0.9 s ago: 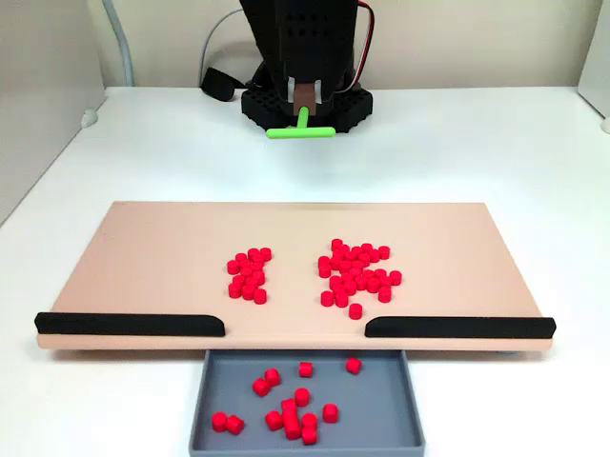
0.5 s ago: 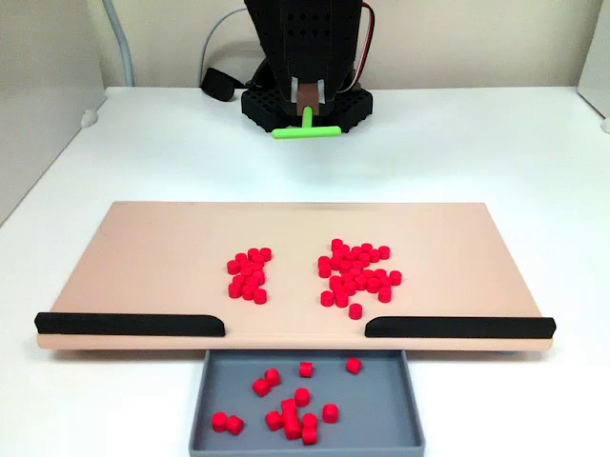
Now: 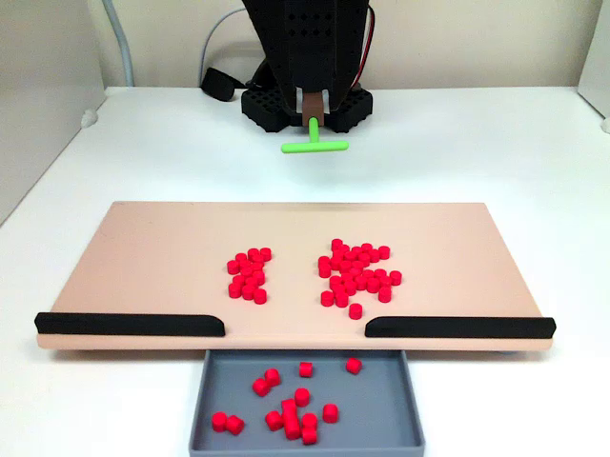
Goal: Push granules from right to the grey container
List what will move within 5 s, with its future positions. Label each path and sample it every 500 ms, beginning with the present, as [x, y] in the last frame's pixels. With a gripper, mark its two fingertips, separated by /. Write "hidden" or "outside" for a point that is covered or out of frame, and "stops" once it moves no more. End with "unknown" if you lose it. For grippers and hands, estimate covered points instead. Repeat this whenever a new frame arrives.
green T-shaped pusher with brown handle: [314, 126] [314, 125] [311, 125] [302, 126] [247, 134] [155, 164] [136, 211] [133, 250] [143, 269] [155, 277] [173, 282]
gripper: [299, 104]/[311, 104] [299, 104]/[309, 104] [299, 104]/[309, 104] [293, 103]/[304, 104] [222, 112]/[233, 110] [105, 155]/[113, 150] [93, 208]/[101, 202] [82, 245]/[90, 239] [95, 263]/[102, 256] [107, 278]/[114, 271] [124, 283]/[131, 276]

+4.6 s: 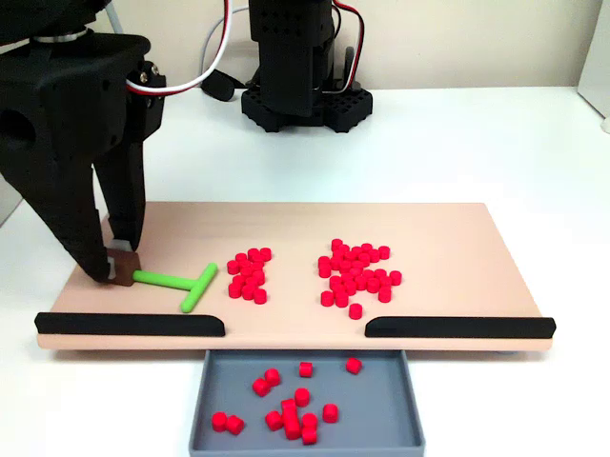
green T-shaped pusher with brown handle: [157, 278] [177, 283] [198, 288] [216, 296] [232, 308] [250, 328] [281, 237] [298, 154] [299, 129] [300, 103] [300, 104]
red granule: [246, 274] [257, 275] [268, 276] [274, 277] [274, 277] hidden [274, 277] stops
red granule: [258, 278] [270, 278] [281, 277] [288, 277] stops
red granule: [252, 284] [264, 284] [277, 285] [284, 286] stops
red granule: [239, 282] [252, 284] [265, 285] [275, 288] [281, 293] stops
red granule: [249, 292] [260, 293] [271, 294] [282, 295] [292, 296] stops
red granule: [260, 296] [267, 299] [273, 301] [282, 304] [293, 306] stops
red granule: [234, 290] [247, 293] [259, 296] [274, 303] [291, 317] [307, 375] [313, 410] stops
gripper: [110, 280]/[118, 271] [129, 285]/[136, 277] [153, 290]/[159, 283] [160, 290]/[168, 282] [178, 291]/[188, 285] [213, 297]/[227, 293] [264, 217]/[279, 218] [295, 84]/[307, 85] [295, 61]/[306, 61] [287, 78]/[298, 78] [285, 84]/[297, 84]

